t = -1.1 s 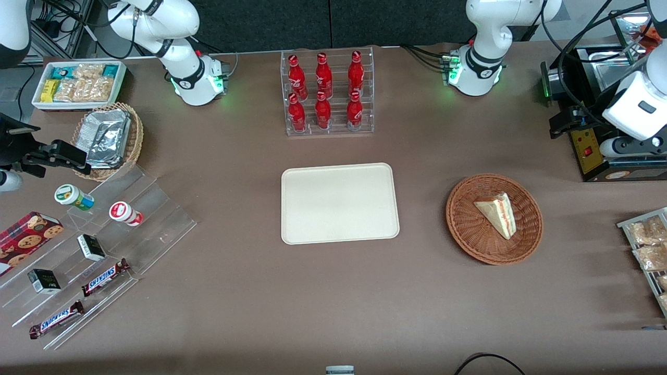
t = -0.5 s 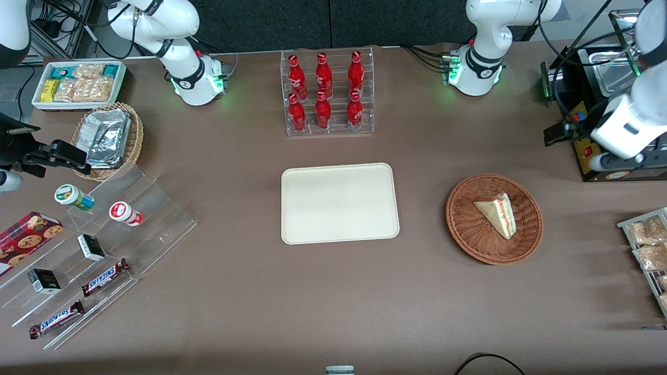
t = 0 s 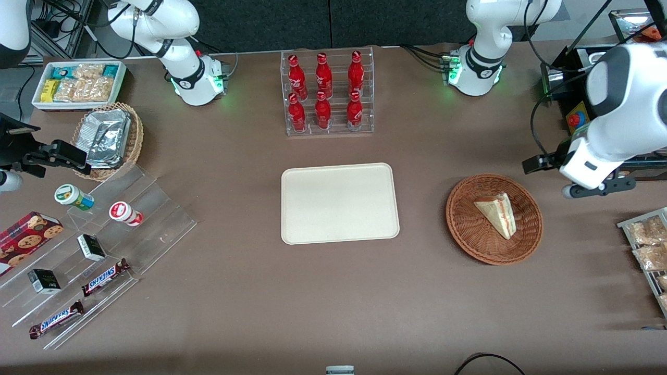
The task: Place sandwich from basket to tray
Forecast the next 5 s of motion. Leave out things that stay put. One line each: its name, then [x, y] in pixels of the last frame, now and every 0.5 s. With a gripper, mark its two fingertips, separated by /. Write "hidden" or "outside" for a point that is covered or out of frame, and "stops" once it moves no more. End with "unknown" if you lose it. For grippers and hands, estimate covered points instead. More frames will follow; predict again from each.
triangular wrapped sandwich: [498, 214] [498, 214] [498, 214] [498, 214] [498, 214] [499, 215] [471, 214] [433, 212] [393, 210] [357, 209] [345, 208]
gripper: [527, 171]/[562, 164] [510, 197]/[538, 184] [493, 210]/[517, 196] [491, 213]/[513, 198] [486, 213]/[507, 198] [494, 209]/[501, 204] [494, 204]/[498, 201] [455, 198]/[459, 196] [390, 192]/[395, 192] [351, 195]/[356, 194] [344, 195]/[349, 195]

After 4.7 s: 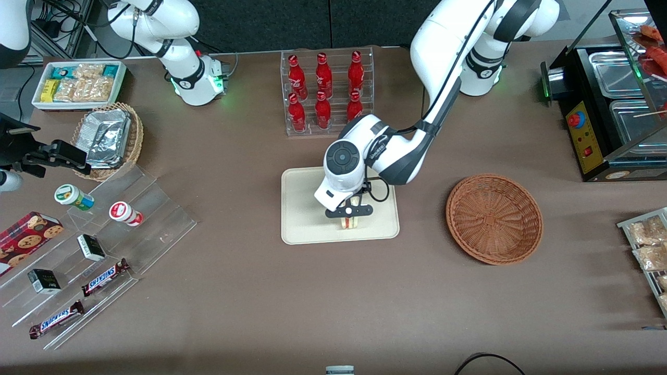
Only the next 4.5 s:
gripper: [347, 195]/[352, 195] [342, 196]/[346, 196] [339, 197]/[344, 196] [333, 197]/[348, 196] [328, 196]/[356, 193] [352, 208]/[381, 202] [395, 217]/[426, 212] [457, 211]/[491, 210] [505, 169]/[543, 170] [533, 132]/[577, 132]

